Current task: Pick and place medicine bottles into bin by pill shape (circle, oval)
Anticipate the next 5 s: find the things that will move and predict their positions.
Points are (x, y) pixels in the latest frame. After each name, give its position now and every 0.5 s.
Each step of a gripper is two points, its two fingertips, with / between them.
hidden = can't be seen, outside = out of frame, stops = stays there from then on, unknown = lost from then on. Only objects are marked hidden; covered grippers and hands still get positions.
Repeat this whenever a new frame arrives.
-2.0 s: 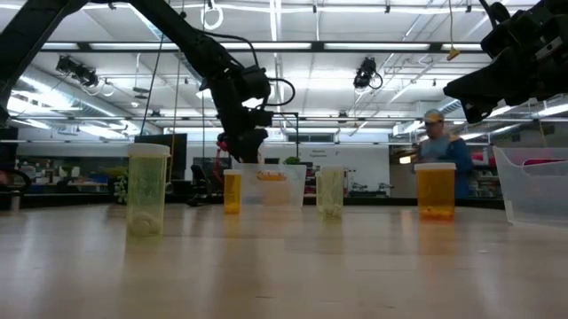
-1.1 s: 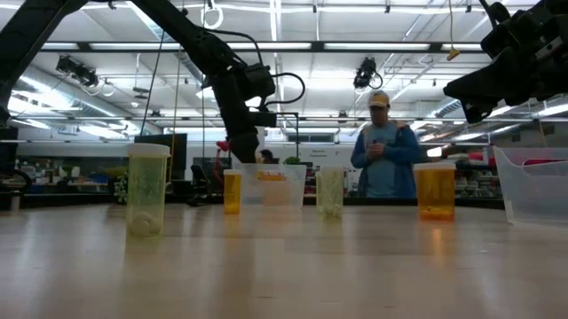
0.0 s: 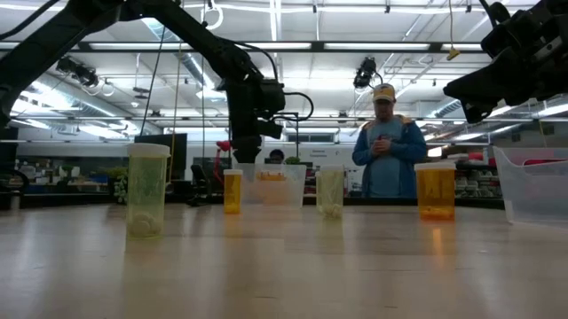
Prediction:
robot's left gripper: (250, 178)/(251, 181) (251, 177)/(252, 181) (254, 152)/(255, 158) (278, 123)/(280, 124) (292, 83)/(291, 79) (274, 124)/(270, 123) (250, 110)/(244, 106) (214, 103)/(208, 96) (195, 101)/(188, 93) (175, 92)/(168, 83) (160, 94)/(152, 83)
robot's right gripper: (446, 91)/(443, 94) (446, 91)/(443, 94) (446, 91)/(443, 94) (446, 91)/(443, 94) (446, 91)/(443, 94) (445, 86)/(441, 89) (436, 32)/(434, 37) (398, 94)/(397, 99) (383, 110)/(381, 121) (389, 121)/(387, 128) (401, 139)/(397, 141)

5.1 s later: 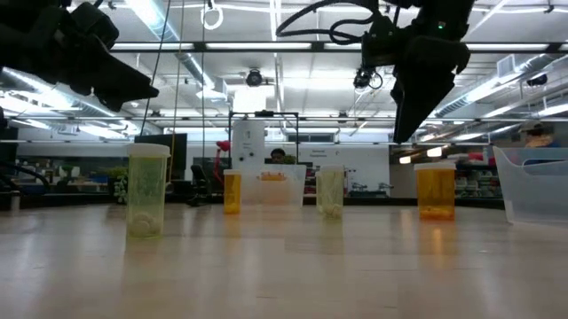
large amber pill bottle: (436, 191) (436, 191) (436, 191) (433, 190) (410, 177) (371, 153) (352, 142) (332, 131) (315, 122) stops
robot's left gripper: (158, 93)/(151, 83) (150, 95)/(141, 84) (150, 91)/(140, 80) (150, 96)/(140, 84) (150, 97)/(140, 85) (150, 97)/(140, 85) (150, 97)/(141, 86) (151, 89)/(141, 78) (151, 86)/(142, 74) (151, 85)/(141, 75) (152, 80)/(141, 75)
robot's right gripper: (401, 142)/(398, 144) (413, 160)/(409, 160) (428, 177)/(426, 177) (433, 182)/(431, 182) (404, 167)/(405, 169) (362, 138)/(367, 144) (330, 133)/(335, 137) (316, 116)/(322, 121) (312, 113)/(317, 117) stops

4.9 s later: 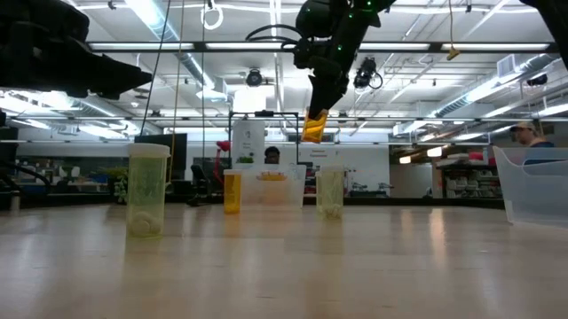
large amber pill bottle: (314, 125) (314, 125) (314, 125) (314, 125) (313, 124) (304, 120) (288, 113) (289, 113) (289, 113) (290, 124) (292, 147)
robot's right gripper: (311, 118)/(316, 120) (311, 118)/(315, 120) (311, 118)/(315, 120) (311, 118)/(315, 120) (311, 118)/(315, 120) (299, 106)/(304, 108) (285, 105)/(289, 107) (286, 106)/(290, 108) (286, 105)/(290, 108) (284, 111)/(288, 114) (291, 143)/(294, 145)

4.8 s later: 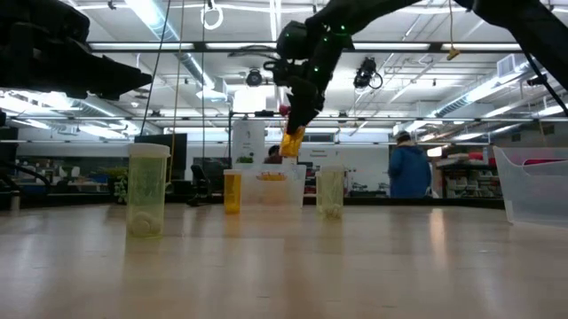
large amber pill bottle: (292, 141) (292, 156) (289, 164) (284, 152) (284, 141) (283, 151) (282, 162) (282, 171) (282, 179) (282, 185) (283, 187)
robot's right gripper: (288, 133)/(293, 136) (290, 151)/(294, 153) (284, 155)/(288, 158) (284, 150)/(288, 153) (274, 110)/(280, 114) (266, 139)/(272, 141) (278, 152)/(284, 154) (278, 168)/(284, 170) (277, 171)/(282, 174) stops

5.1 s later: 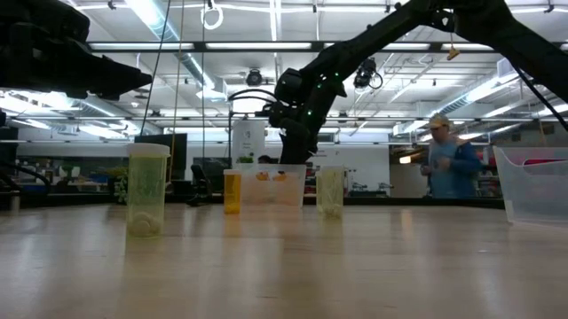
robot's right gripper: (279, 170)/(284, 174) (273, 151)/(279, 156) (258, 114)/(262, 119) (237, 90)/(236, 98) (276, 90)/(271, 105) (301, 87)/(295, 103) (313, 76)/(304, 93) (319, 67)/(307, 84) (341, 86)/(326, 98) (436, 59)/(423, 79) (516, 139)/(493, 141)

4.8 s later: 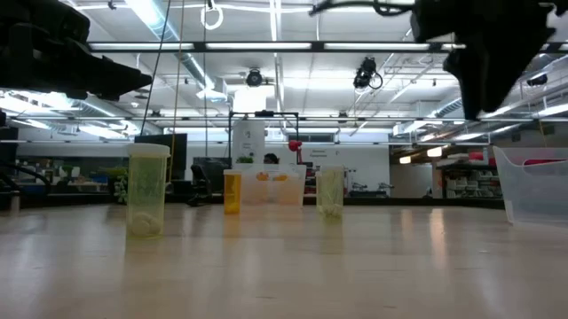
clear plastic bin: (548, 186) (539, 185) (530, 184) (520, 183) (506, 181) (500, 181) (496, 181) stops
robot's right gripper: (490, 113)/(472, 121) (540, 160)/(510, 156) (518, 177)/(485, 165) (469, 178)/(447, 165) (448, 180)/(434, 168) (440, 181)/(436, 170) (428, 153)/(427, 147) (382, 127)/(386, 127) (370, 116)/(373, 118) (362, 105)/(365, 110) (354, 126)/(355, 133)

